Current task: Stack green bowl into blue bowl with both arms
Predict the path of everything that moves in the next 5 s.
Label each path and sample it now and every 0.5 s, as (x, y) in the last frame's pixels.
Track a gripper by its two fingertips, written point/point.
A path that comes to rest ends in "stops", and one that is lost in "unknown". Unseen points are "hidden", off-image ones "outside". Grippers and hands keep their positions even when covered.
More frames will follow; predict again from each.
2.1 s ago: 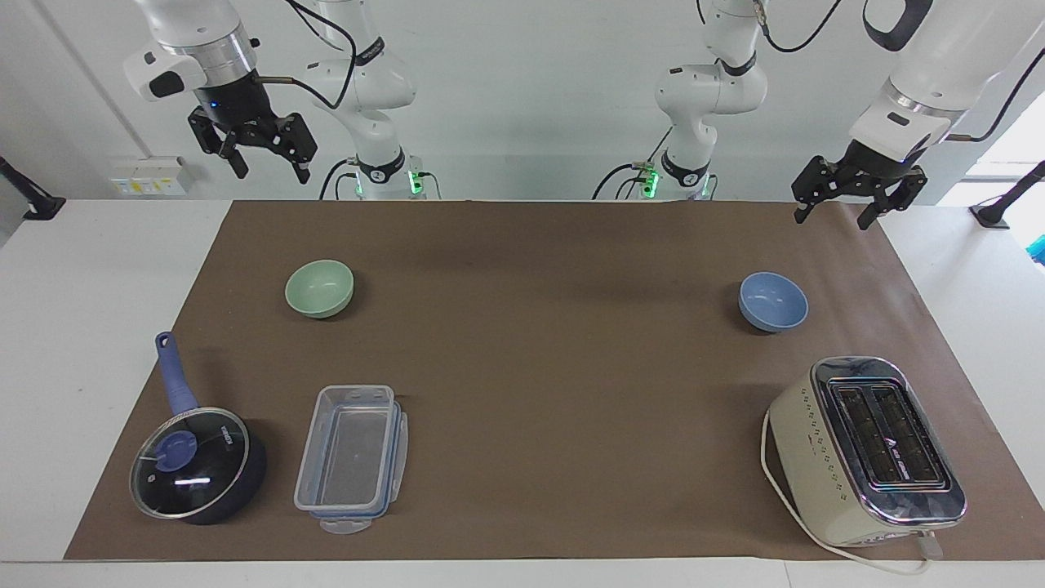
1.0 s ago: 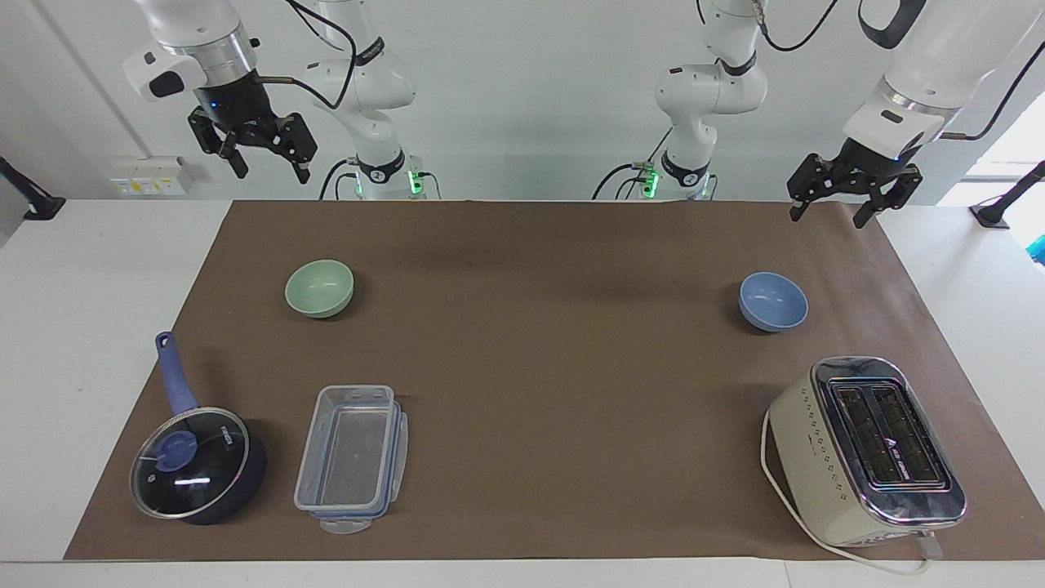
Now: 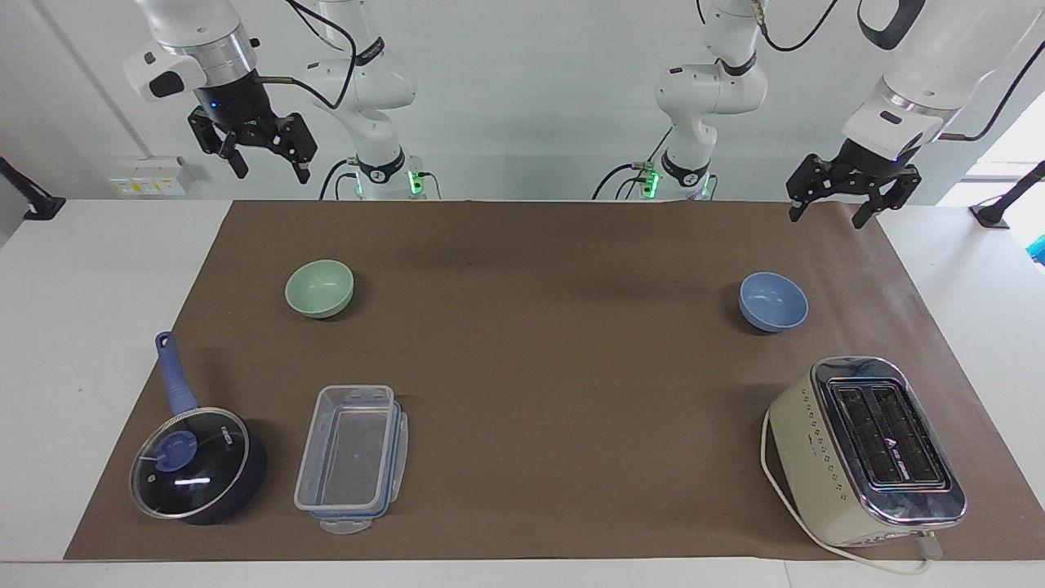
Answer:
robot's left gripper: (797, 217)/(856, 223) (797, 218)/(855, 223) (797, 218)/(855, 223) (797, 217)/(855, 223) (789, 226)/(846, 231) (803, 259)/(856, 267) (816, 297)/(863, 301) (797, 312)/(838, 315) (789, 312)/(815, 313) (797, 311)/(799, 311) (794, 305)/(796, 305)

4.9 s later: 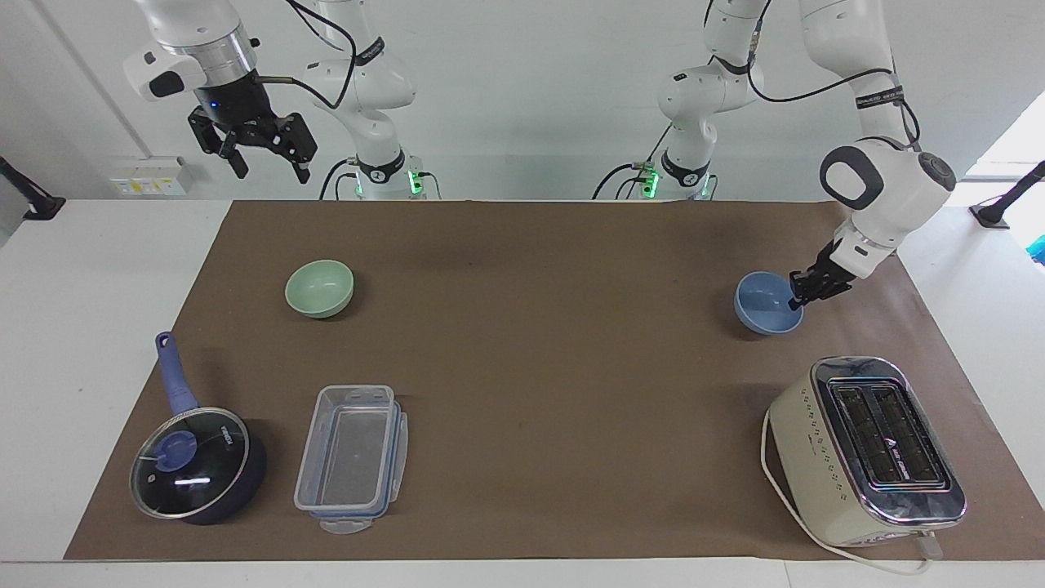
blue bowl: (767, 304) (745, 283) (662, 285) (580, 284) (567, 285) (564, 296) (561, 303) stops
robot's left gripper: (795, 308)/(797, 308) (773, 291)/(775, 292) (692, 294)/(694, 294) (602, 290)/(604, 290) (595, 292)/(596, 292) (594, 302)/(595, 302) (581, 310)/(599, 311) (621, 280)/(666, 283) (720, 242)/(773, 250) (789, 217)/(846, 222) (806, 214)/(865, 217)
robot's right gripper: (246, 174)/(303, 179) (246, 174)/(303, 179) (246, 174)/(303, 179) (246, 174)/(303, 179) (246, 174)/(303, 179) (246, 174)/(303, 179) (246, 174)/(303, 179) (229, 171)/(286, 178) (214, 179)/(273, 183) (225, 234)/(280, 234) (254, 294)/(301, 289)

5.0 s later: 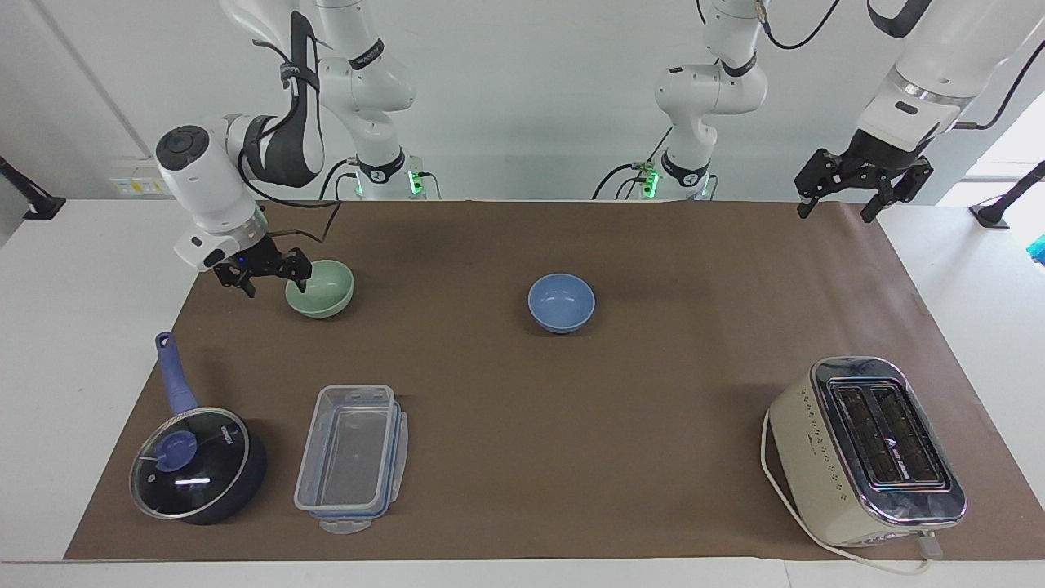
green bowl: (318, 289) (318, 289) (318, 290) (317, 290) (328, 281) (389, 271) (494, 253) (545, 263) (559, 278) (561, 283) (560, 287)
robot's right gripper: (254, 294)/(301, 289) (264, 297)/(307, 292) (280, 298)/(300, 295) (284, 297)/(286, 296) (287, 287)/(289, 287) (352, 280)/(354, 279) (466, 256)/(468, 256) (515, 268)/(517, 267) (529, 285)/(531, 285) (527, 292)/(530, 291) (527, 294)/(530, 293)

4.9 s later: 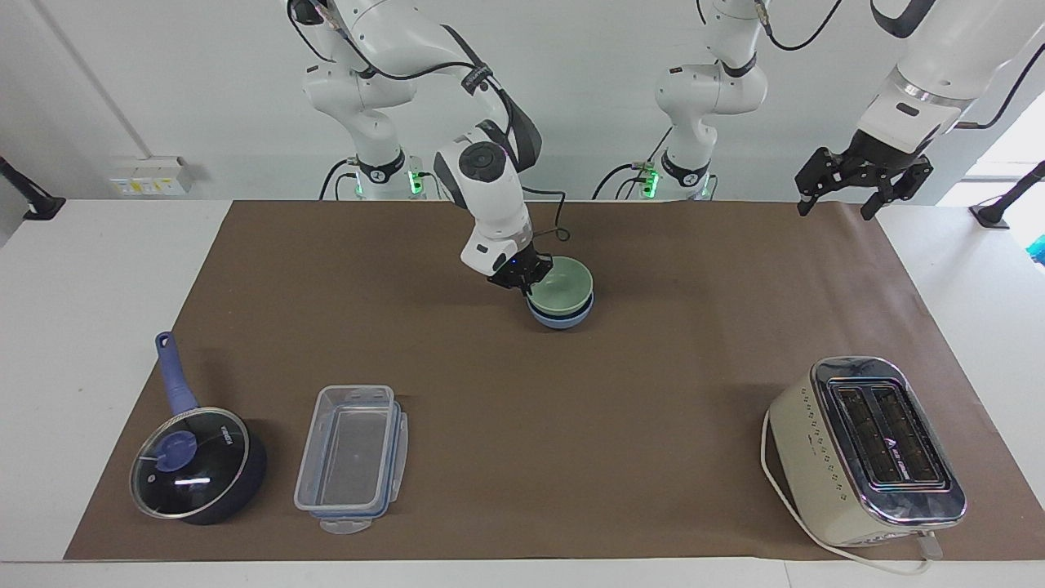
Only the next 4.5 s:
robot's right gripper: (526, 294)/(528, 293) (518, 297)/(543, 291) (438, 288)/(487, 285) (401, 247)/(455, 250) (346, 205)/(400, 214) (258, 171)/(304, 188) (227, 169)/(282, 175) (238, 172)/(294, 178) (229, 181)/(287, 188) (232, 180)/(288, 188)

